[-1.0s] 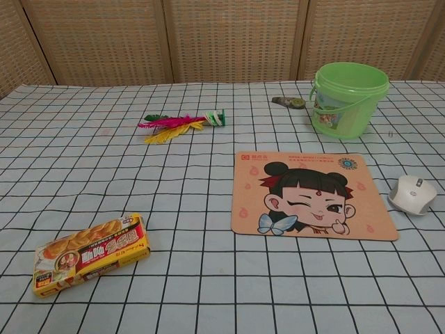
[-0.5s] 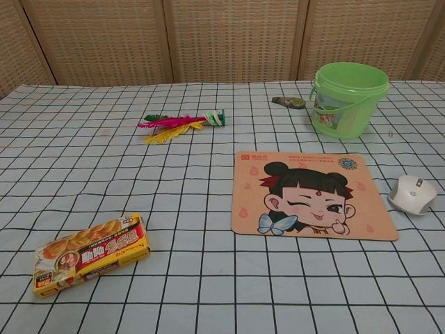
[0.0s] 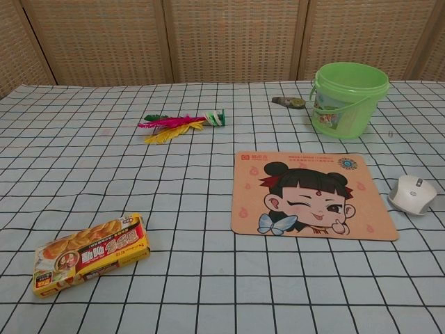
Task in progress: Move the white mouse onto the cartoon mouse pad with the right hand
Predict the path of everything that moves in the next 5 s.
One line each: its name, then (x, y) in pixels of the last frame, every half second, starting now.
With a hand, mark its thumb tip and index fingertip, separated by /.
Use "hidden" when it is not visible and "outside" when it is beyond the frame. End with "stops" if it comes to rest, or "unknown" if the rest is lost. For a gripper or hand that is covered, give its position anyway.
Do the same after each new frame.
white computer mouse: (412, 195) (412, 195) (412, 195) (412, 195) (411, 194) (397, 184) (368, 161) (331, 165) (302, 180) (298, 187) (306, 184)
five-fingered robot hand: outside (444, 186)/(426, 149) (444, 193)/(401, 154) (432, 212)/(397, 177) (422, 214)/(390, 181) (407, 206)/(377, 174) (380, 184)/(349, 153) (346, 181)/(311, 160) (320, 191)/(283, 177) (316, 196)/(276, 190) (325, 194)/(284, 185)

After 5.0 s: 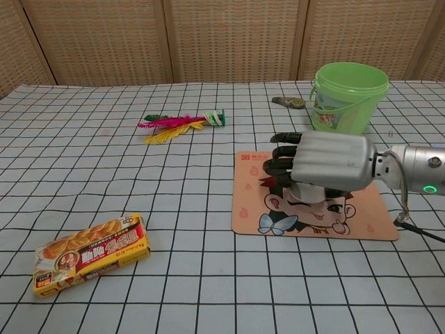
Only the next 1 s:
five-fingered robot hand: (325, 194)/(284, 185) (346, 185)/(278, 165) (432, 164)/(375, 113)

